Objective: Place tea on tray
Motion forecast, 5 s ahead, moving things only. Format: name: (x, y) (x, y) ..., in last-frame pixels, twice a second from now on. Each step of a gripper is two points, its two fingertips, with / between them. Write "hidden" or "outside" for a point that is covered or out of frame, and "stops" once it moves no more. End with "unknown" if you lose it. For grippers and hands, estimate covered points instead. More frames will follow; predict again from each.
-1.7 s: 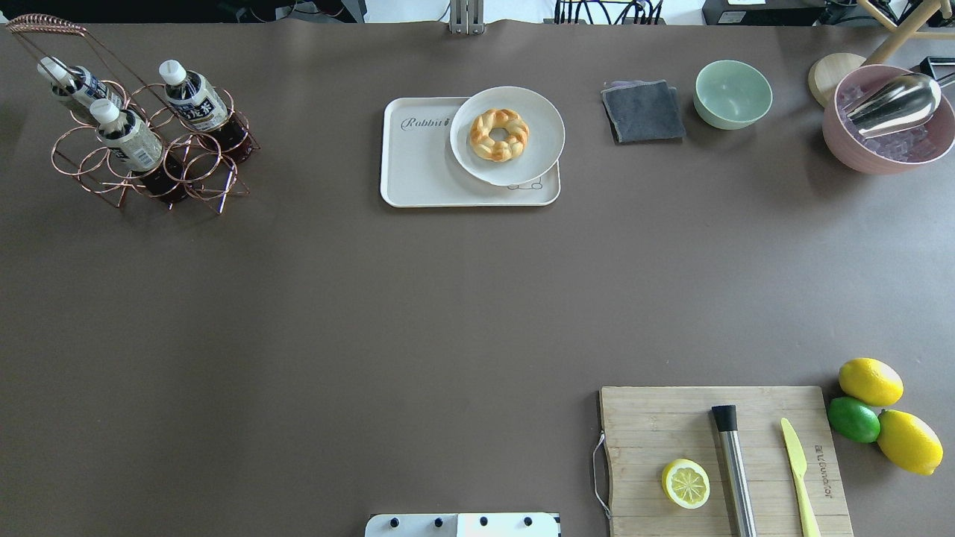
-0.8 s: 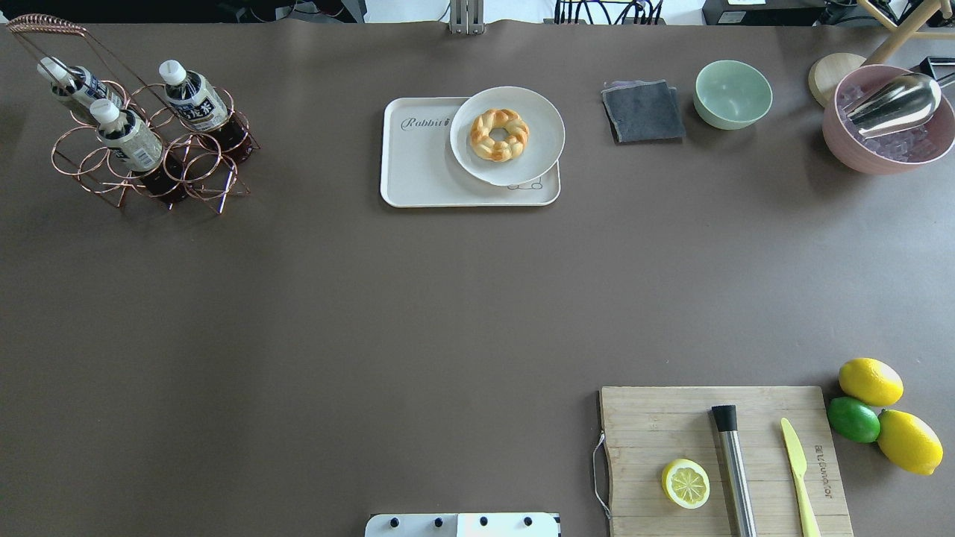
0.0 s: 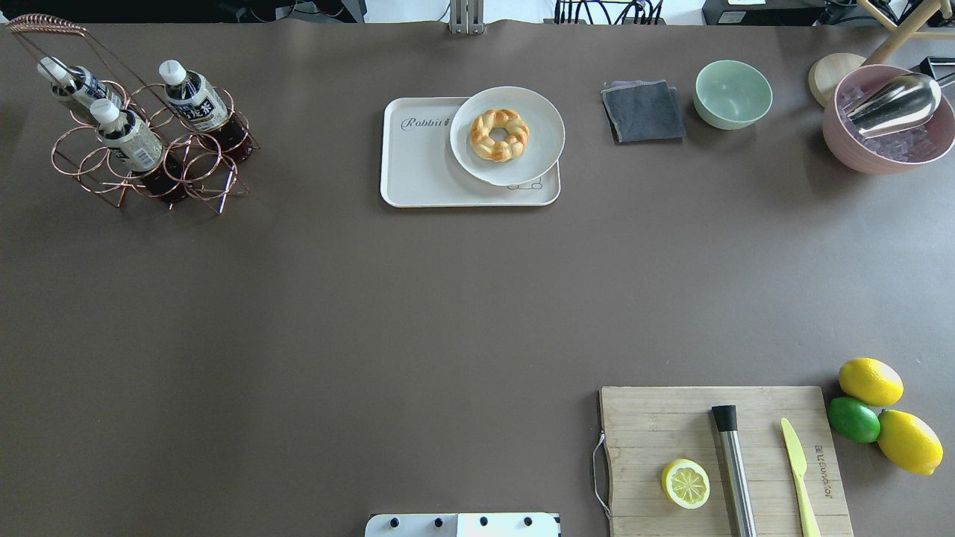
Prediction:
robot's left gripper: outside outside outside outside outside outside outside outside outside/(34, 147) (62, 128)/(123, 135) (83, 118)/(141, 127)

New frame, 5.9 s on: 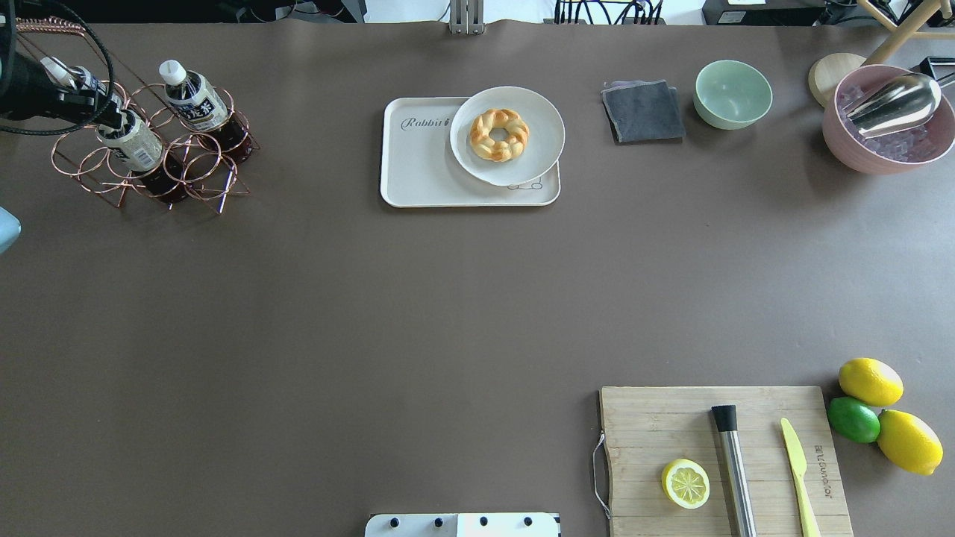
tea bottle with white cap: (143, 154) (143, 154) (143, 154) (143, 154) (115, 134) (79, 108) (55, 88) (164, 119) (304, 172) (394, 219) (429, 242)
robot's left gripper: (87, 117)/(123, 121) (85, 113)/(126, 119) (88, 107)/(127, 112) (103, 103)/(125, 105) (38, 47)/(62, 48) outside outside (56, 41)/(81, 41) (261, 117)/(288, 120) (387, 170)/(412, 174) (436, 204)/(460, 209)

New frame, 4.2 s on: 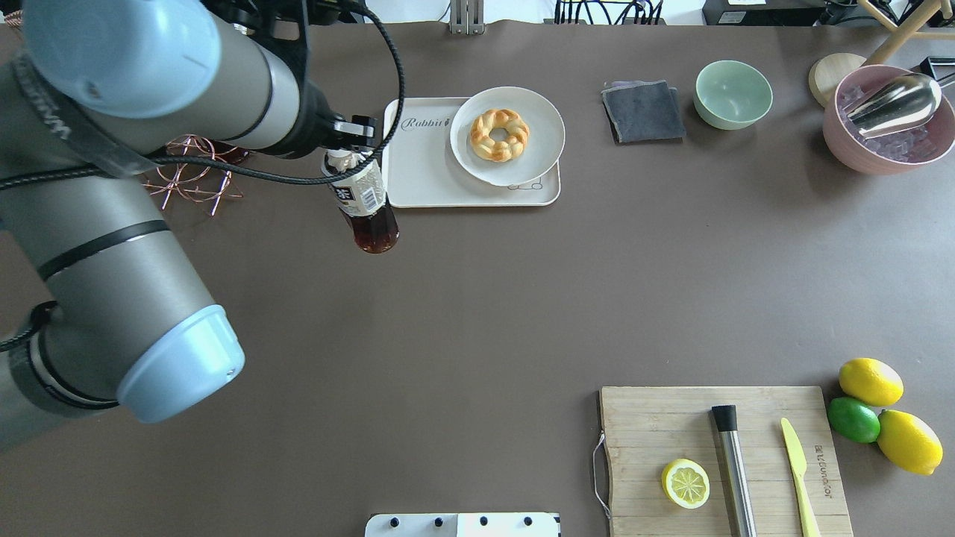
tea bottle with white cap: (363, 198) (410, 230) (438, 247) (465, 263) (469, 266) stops
robot's left gripper: (326, 138)/(352, 142) (404, 186)/(429, 191) (449, 210)/(473, 216) (462, 217)/(486, 223) (456, 218)/(480, 223) (453, 216)/(479, 222) (421, 189)/(484, 201) (323, 146)/(394, 164) (139, 109)/(208, 134) outside/(45, 110) outside/(24, 105)
robot's right gripper: outside outside outside outside outside outside outside (864, 153)/(924, 150) (630, 186)/(693, 192) (481, 208)/(548, 221) (423, 215)/(487, 226)

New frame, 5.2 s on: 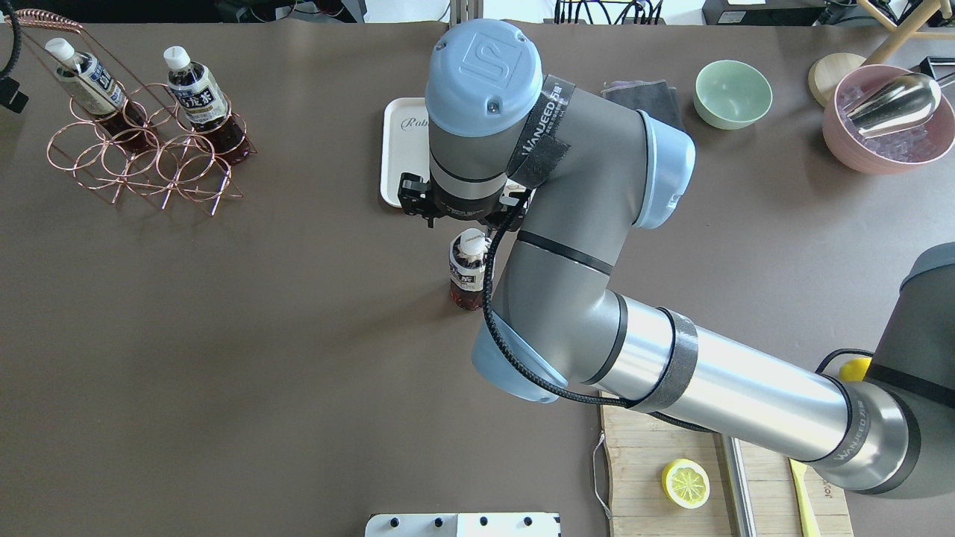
tea bottle with white cap: (472, 272) (472, 272) (472, 272) (470, 248) (469, 227) hidden hidden hidden hidden (418, 109) (418, 109)
robot's left gripper: outside/(24, 104) outside/(23, 102) outside/(24, 102) outside/(18, 110) outside outside outside outside outside outside outside
robot's right gripper: (430, 222)/(490, 231) (454, 234)/(503, 240) (456, 244)/(495, 248) (463, 220)/(487, 222) (421, 128)/(444, 131) (403, 74)/(425, 76) (400, 74)/(422, 74) (388, 77)/(433, 77) (437, 80)/(500, 80) (672, 103)/(733, 91) (896, 149)/(953, 133)

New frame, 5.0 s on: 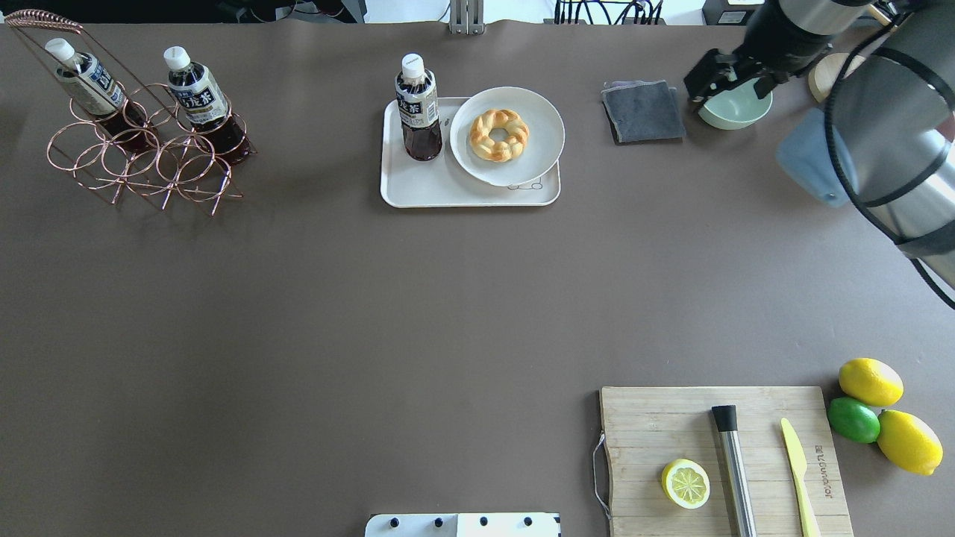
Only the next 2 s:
robot's right gripper: (889, 147)/(945, 130) outside outside outside outside

